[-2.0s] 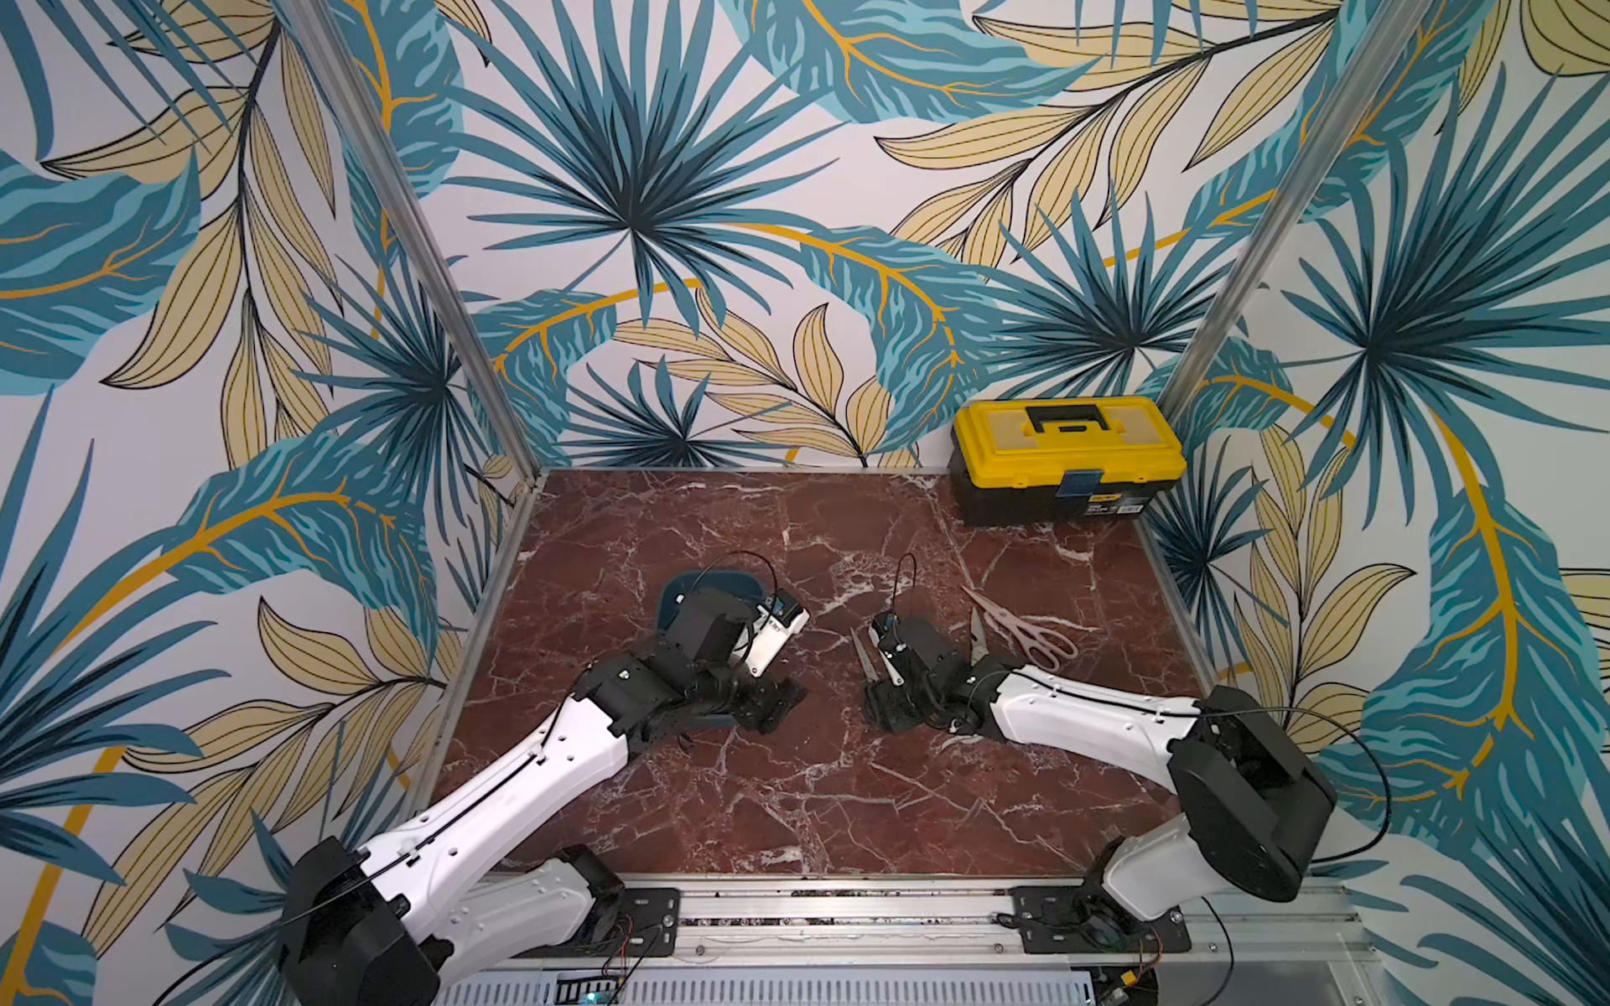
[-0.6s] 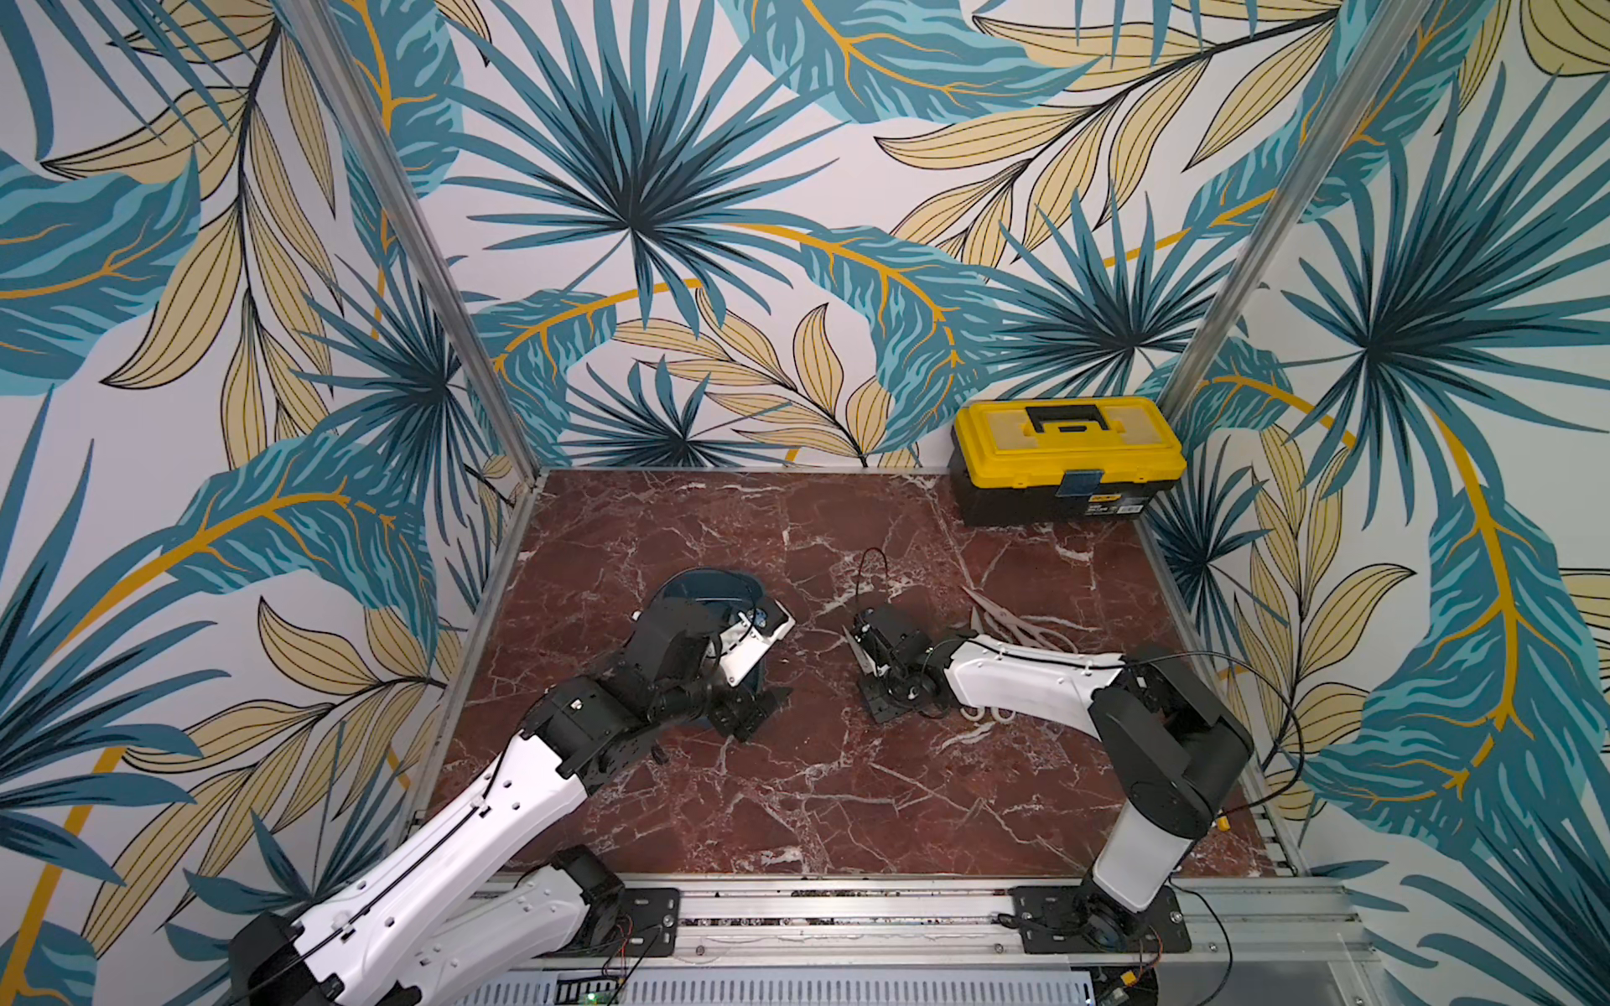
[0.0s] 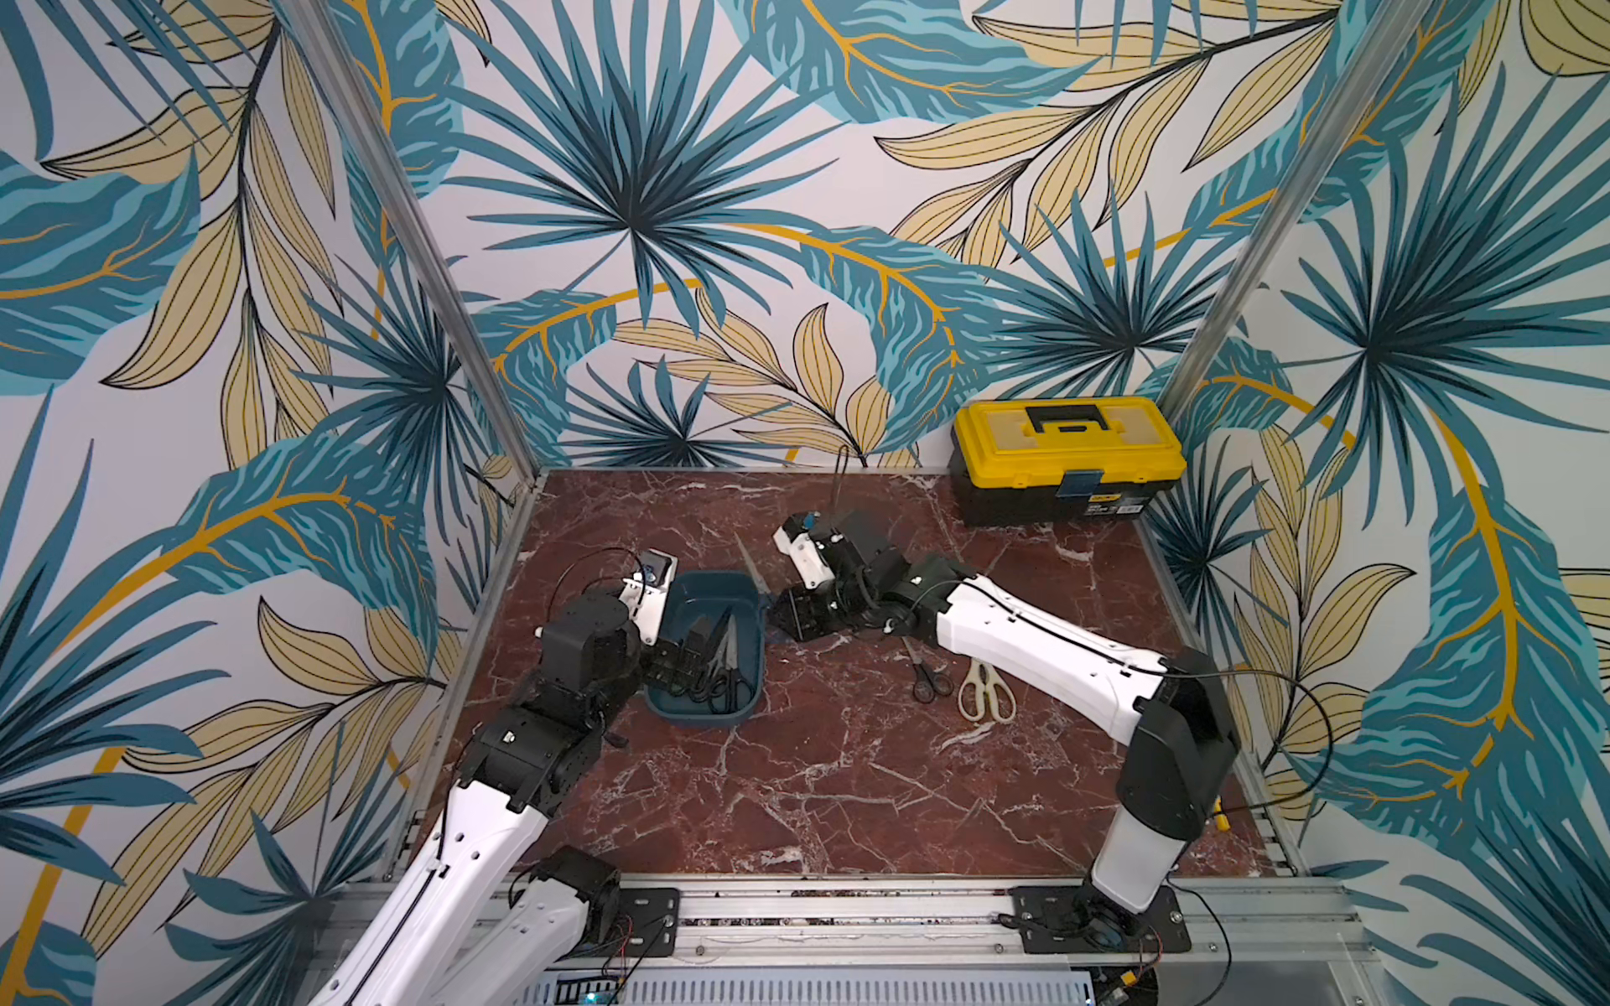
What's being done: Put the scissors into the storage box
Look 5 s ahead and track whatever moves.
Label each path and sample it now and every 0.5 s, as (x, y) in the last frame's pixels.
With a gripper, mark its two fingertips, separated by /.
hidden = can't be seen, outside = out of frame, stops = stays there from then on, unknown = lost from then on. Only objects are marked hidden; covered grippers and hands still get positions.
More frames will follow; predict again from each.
large black scissors: (770, 594) (729, 630) (710, 654) (714, 659) hidden hidden hidden hidden hidden hidden hidden
left gripper: (697, 631)/(717, 672) (676, 631)/(694, 665) (671, 631)/(690, 661) (724, 652)/(747, 675) (786, 681)/(811, 694) (774, 680)/(799, 694) (767, 679)/(792, 694) stops
right gripper: (775, 611)/(785, 626) (729, 637)/(739, 651) (721, 641)/(731, 662) (828, 620)/(838, 655) (977, 618)/(983, 656) (973, 664)/(992, 692) (968, 686)/(990, 705) stops

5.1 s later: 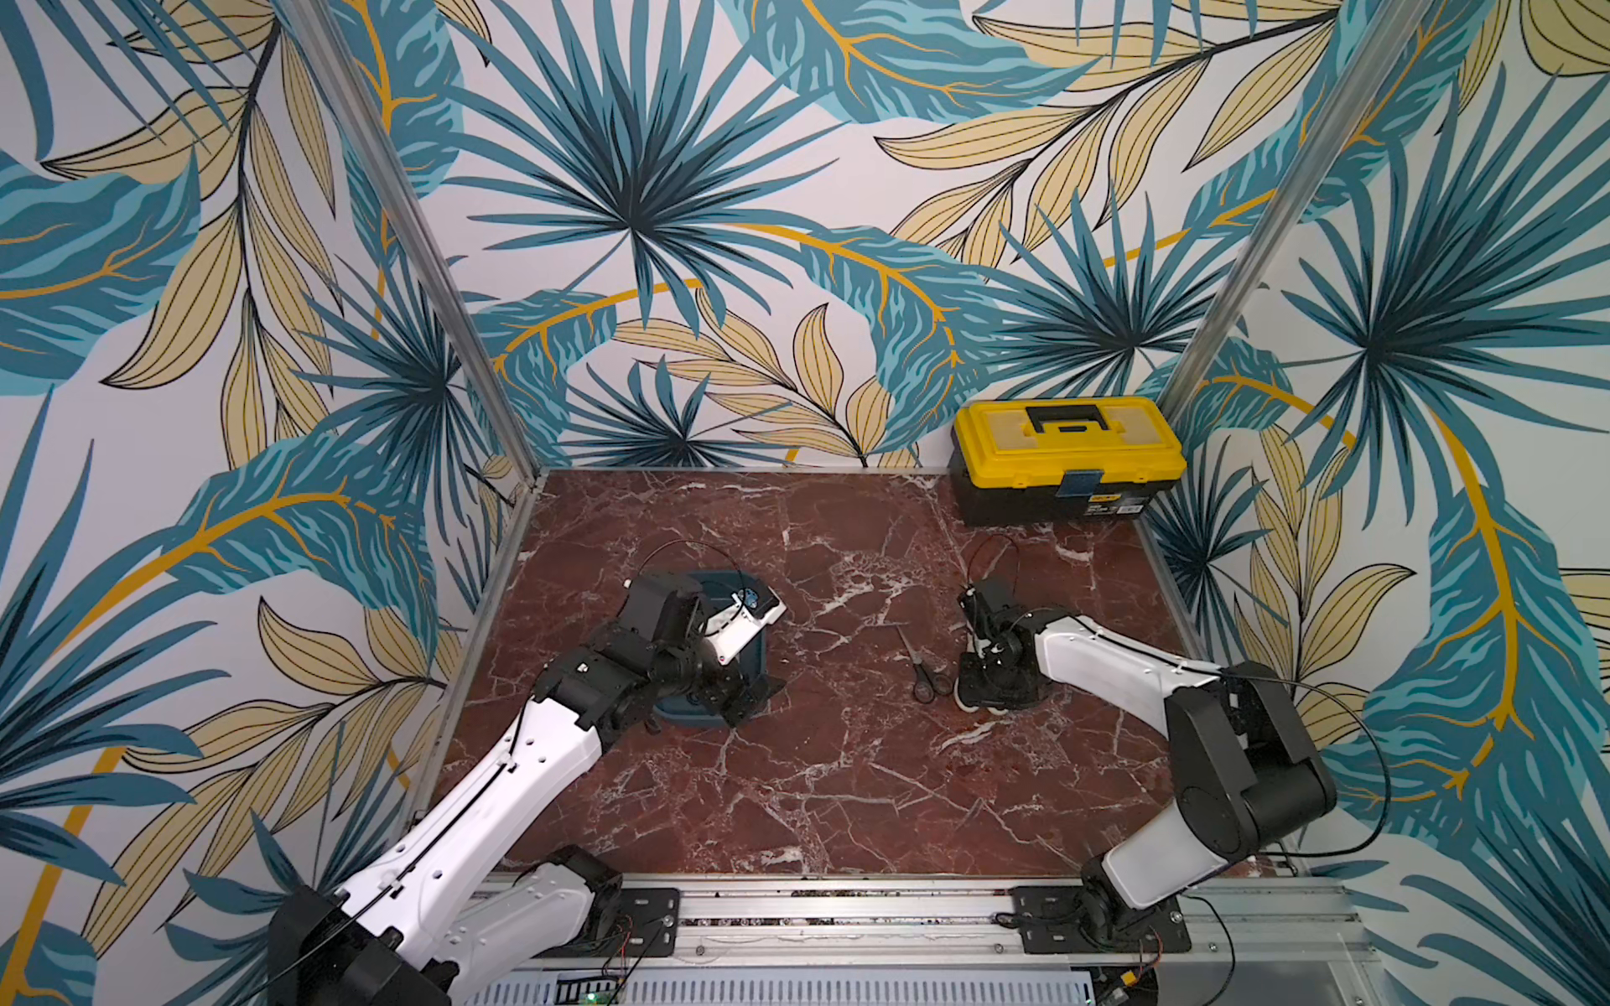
teal storage box: (707, 646) (707, 646) (707, 646) (707, 646) (707, 646) (693, 643) (677, 639) (677, 639) (712, 639) (754, 637) (780, 635)
large black scissors: hidden hidden hidden (714, 659) (714, 659) (699, 657) (679, 654) (679, 654) (709, 654) (752, 652) (777, 650)
cream-handled scissors: (981, 666) (977, 663) (972, 658) (860, 618) (754, 631) (719, 627) (699, 616) (682, 626) (717, 631) (764, 639) (792, 644)
left gripper: (760, 669)/(785, 684) (749, 662)/(772, 679) (741, 657)/(763, 677) (697, 624)/(716, 648) (655, 612)/(670, 637) (642, 608)/(657, 633) (636, 604)/(652, 629) (626, 596)/(641, 621) (634, 596)/(649, 621) (637, 594)/(652, 620) (651, 595)/(668, 619)
right gripper: (969, 682)/(984, 697) (967, 678)/(982, 693) (962, 673)/(977, 688) (862, 637)/(873, 652) (765, 653)/(775, 666) (729, 647)/(739, 659) (707, 631)/(717, 644) (689, 644)/(699, 656) (712, 649)/(724, 661) (751, 650)/(772, 665) (782, 626)/(807, 650)

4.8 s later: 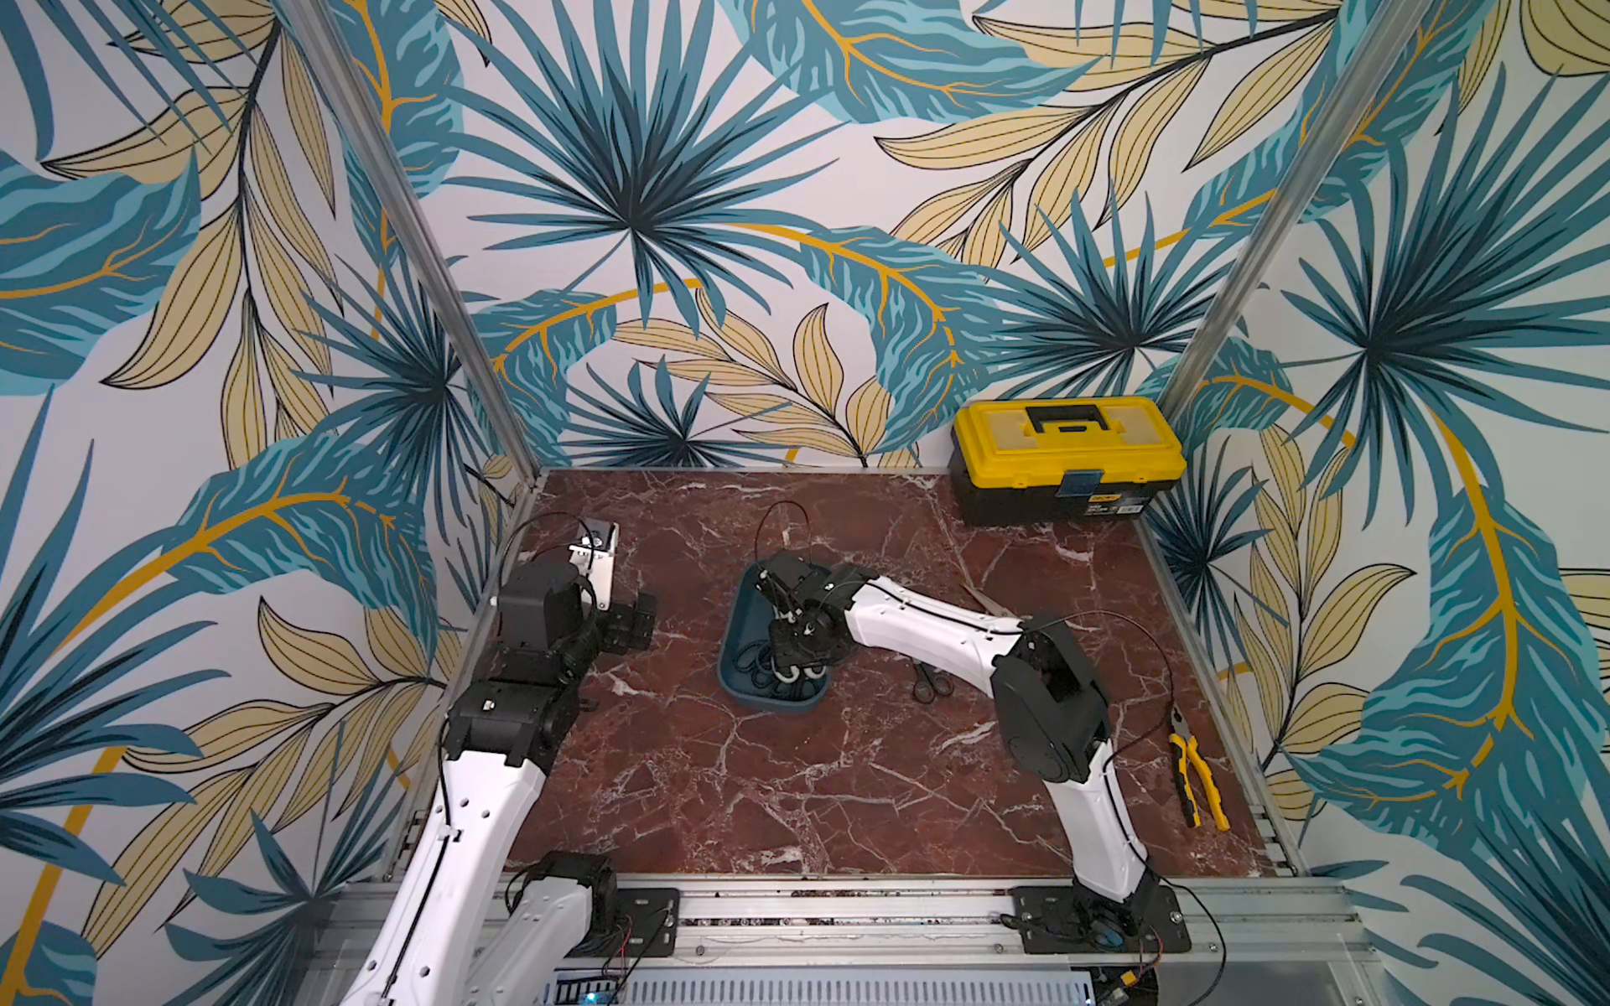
small black scissors: (923, 672) (923, 672) (923, 672) (923, 672) (923, 672) (921, 666) (892, 657) (819, 646) (785, 643) (785, 644) hidden
left gripper: (639, 594)/(654, 619) (700, 628)/(721, 649) (763, 677)/(788, 694) (759, 677)/(784, 694) (757, 677)/(782, 694) (755, 674)/(780, 692) (730, 657)/(754, 676) (682, 627)/(701, 649) (664, 611)/(681, 633) (734, 620)/(754, 637) (863, 651)/(890, 662)
right gripper: (775, 651)/(800, 666) (858, 619)/(881, 646) (949, 641)/(971, 666) (919, 667)/(940, 686) (916, 674)/(933, 689) (916, 674)/(928, 687) (887, 663)/(899, 675) (814, 655)/(826, 666) (779, 634)/(796, 653) (853, 595)/(872, 626) (994, 578)/(1012, 609)

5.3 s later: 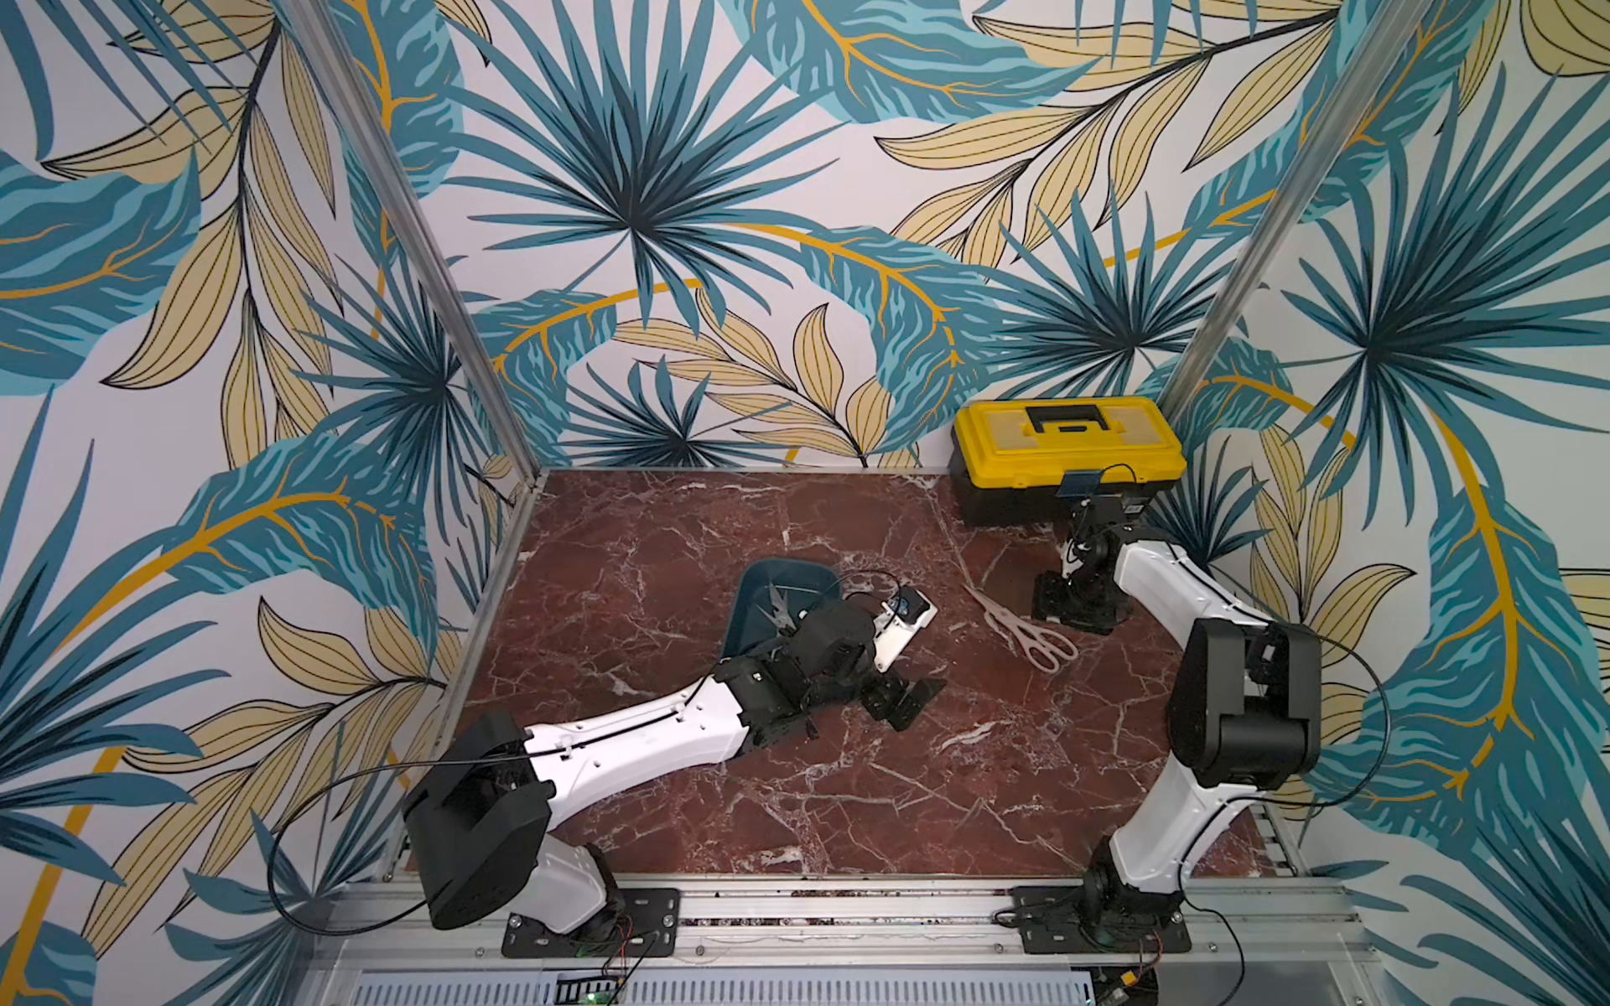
pink scissors: (1019, 629) (1017, 630) (1008, 639) (1002, 641) (1004, 641) (1004, 641) (1003, 641) (1001, 638) (997, 635) (987, 630) (944, 621)
left gripper: (913, 674)/(943, 682) (911, 666)/(940, 676) (927, 659)/(956, 669) (923, 637)/(954, 644) (889, 619)/(921, 621) (872, 629)/(903, 632) (870, 632)/(900, 635) (866, 636)/(896, 638) (859, 636)/(890, 639) (835, 622)/(866, 625) (761, 606)/(808, 610)
right gripper: (1037, 596)/(1059, 624) (1020, 630)/(1046, 655) (997, 650)/(1024, 674) (1009, 627)/(1027, 656) (1022, 620)/(1031, 652) (1000, 640)/(1019, 666) (986, 653)/(1008, 675) (985, 651)/(1004, 669) (983, 647)/(1000, 662) (975, 640)/(990, 655) (938, 633)/(950, 647)

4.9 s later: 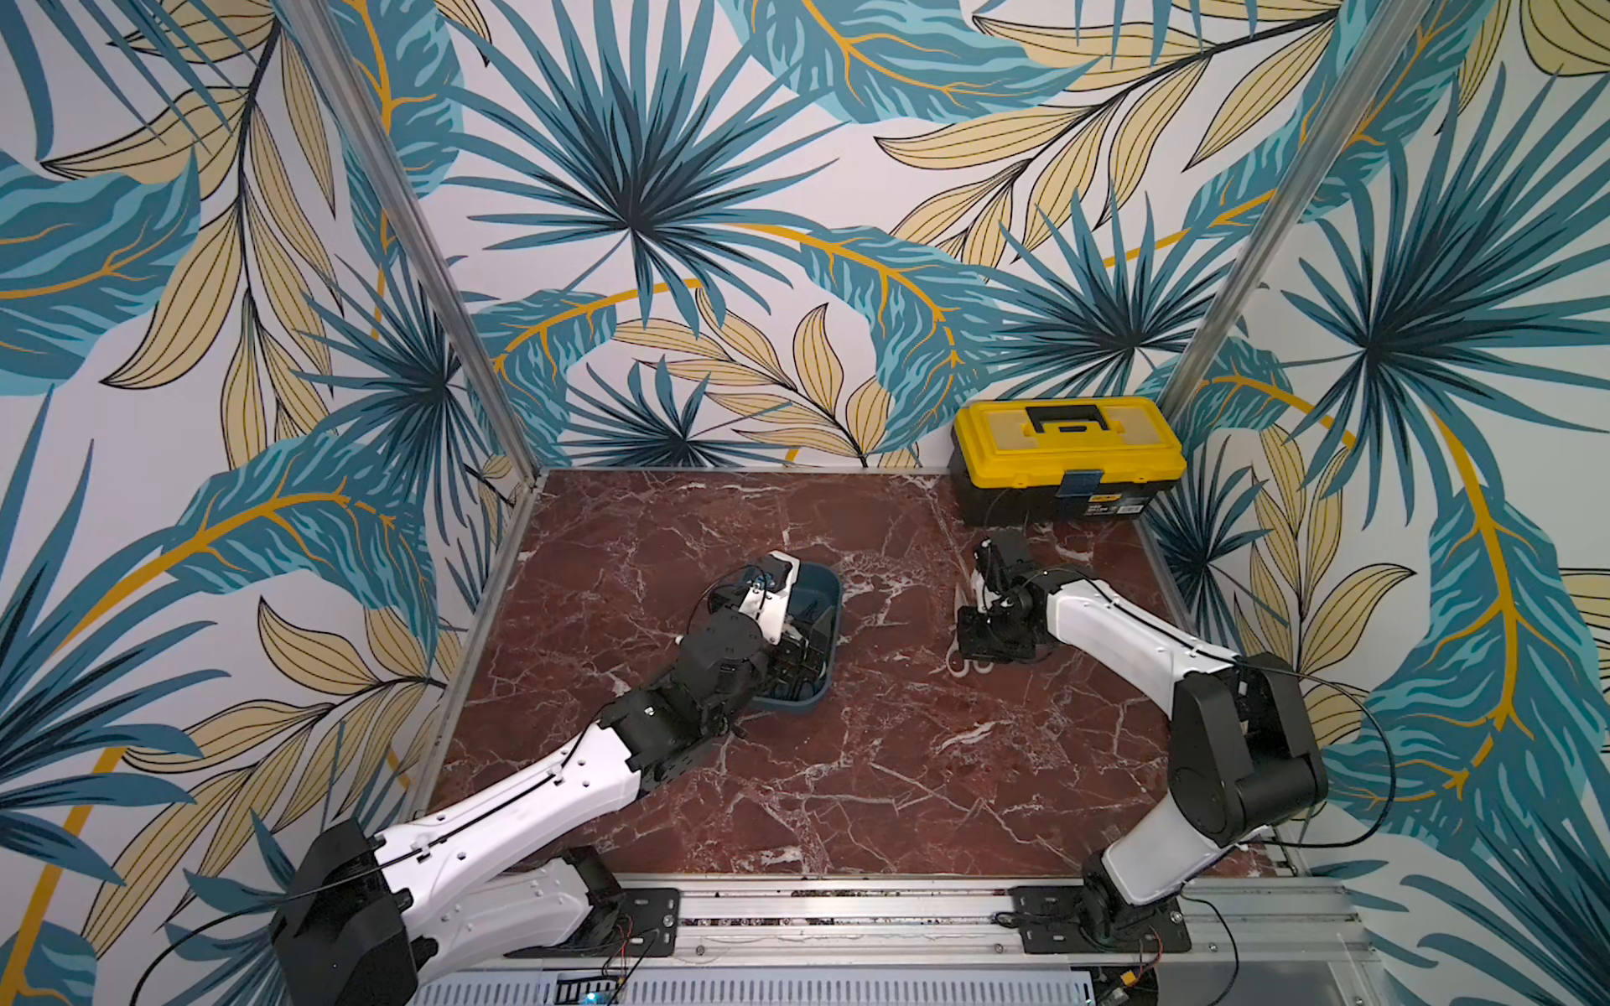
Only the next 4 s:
pink scissors: (971, 626) (837, 599) (782, 615) (760, 637) stops
left gripper: (792, 606)/(828, 611) (635, 606)/(727, 605) (565, 643)/(672, 624) (549, 649)/(656, 626) (528, 639)/(630, 612) (529, 645)/(627, 623) (563, 638)/(659, 632) (594, 636)/(682, 639) (596, 604)/(684, 611)
right gripper: (961, 636)/(974, 651) (846, 617)/(856, 630) (789, 632)/(801, 645) (778, 616)/(795, 640) (850, 589)/(874, 627) (972, 612)/(1059, 616) (990, 621)/(1087, 618) (981, 616)/(1077, 611) (1001, 621)/(1099, 621)

